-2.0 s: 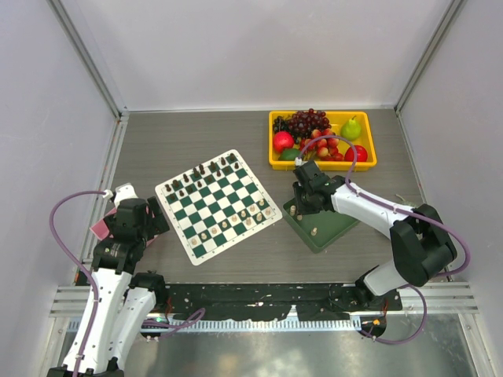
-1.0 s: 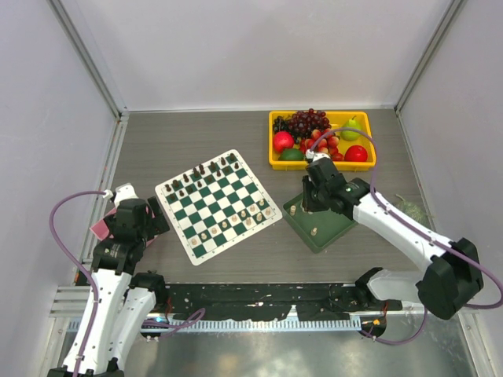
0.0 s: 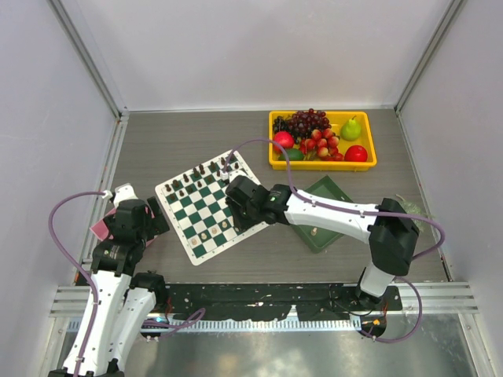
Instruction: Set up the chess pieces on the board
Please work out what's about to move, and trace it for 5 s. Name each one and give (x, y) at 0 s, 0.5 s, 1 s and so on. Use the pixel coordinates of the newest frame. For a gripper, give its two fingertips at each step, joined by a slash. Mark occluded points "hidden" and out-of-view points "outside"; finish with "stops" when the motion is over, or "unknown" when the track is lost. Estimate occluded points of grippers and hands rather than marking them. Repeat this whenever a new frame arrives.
robot's right gripper: (237, 224)/(241, 222) (236, 228)/(240, 226) (237, 225)/(241, 224) (237, 226)/(241, 224) (237, 226)/(241, 224) (236, 226)/(242, 223) (233, 222)/(244, 216) (283, 196)/(296, 193) (292, 206)/(305, 205) (289, 209)/(300, 207) (289, 210)/(297, 209)

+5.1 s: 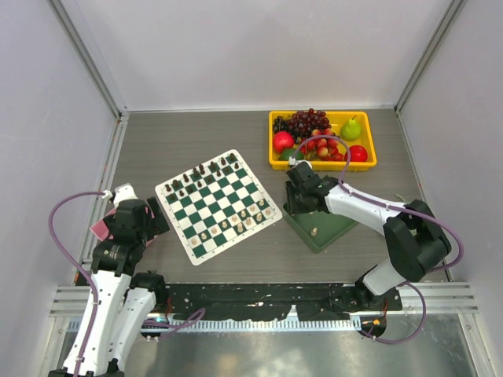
cream chess piece: (292, 210) (292, 210) (292, 210) (295, 206) hidden hidden hidden hidden hidden hidden (229, 233)
robot's right gripper: (289, 211)/(297, 210) (288, 209)/(297, 208) (290, 208)/(295, 208) (293, 200)/(298, 199) (259, 204)/(263, 202) (227, 229)/(231, 227) (225, 230)/(229, 228) (225, 232)/(229, 229) (226, 232)/(230, 230) (224, 234)/(233, 228) (225, 218)/(238, 210)

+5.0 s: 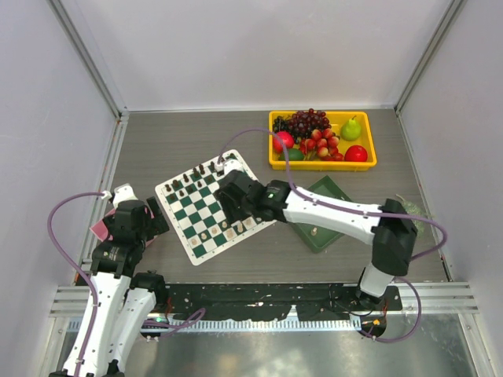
robot's right gripper: (227, 214)/(240, 207) (287, 203)/(299, 202) (300, 202)/(310, 201) (300, 202)/(308, 201) (301, 204)/(306, 203) (301, 203)/(305, 203) (292, 202)/(296, 202) (233, 224)/(236, 222) (216, 240)/(219, 237) (217, 239)/(220, 236) (219, 238)/(222, 236)

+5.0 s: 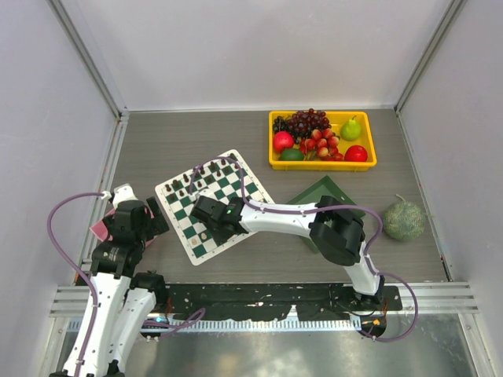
robot's right gripper: (219, 238)/(222, 236) (219, 239)/(222, 236) (216, 240)/(223, 234) (230, 211)/(241, 204) (294, 204)/(309, 201) (311, 217)/(327, 218) (310, 225)/(322, 227) (310, 228)/(320, 230) stops

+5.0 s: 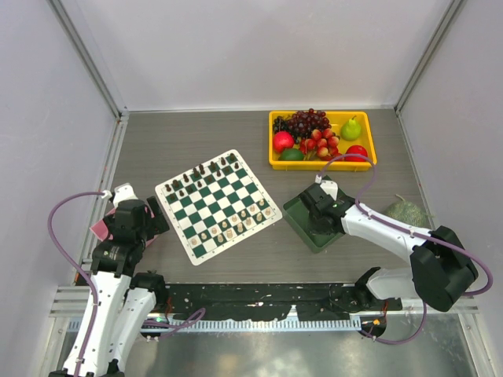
robot's right gripper: (314, 230)/(317, 230) (314, 228)/(316, 228) (309, 212)/(312, 212) (262, 213)/(265, 213) (209, 237)/(211, 235) (207, 245)/(209, 243) stops

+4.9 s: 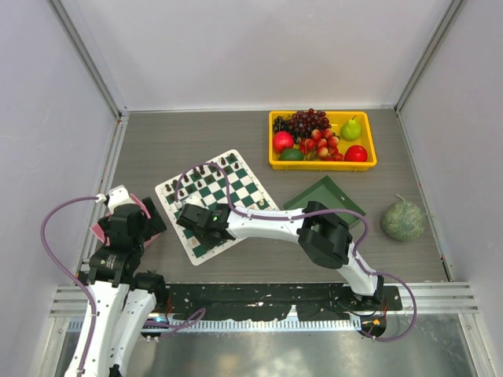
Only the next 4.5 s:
robot's right gripper: (208, 245)/(210, 243) (206, 246)/(212, 241) (202, 235)/(213, 227) (271, 198)/(286, 194) (310, 200)/(325, 200) (311, 203)/(326, 204) (310, 207)/(322, 207) (308, 209)/(316, 208) stops

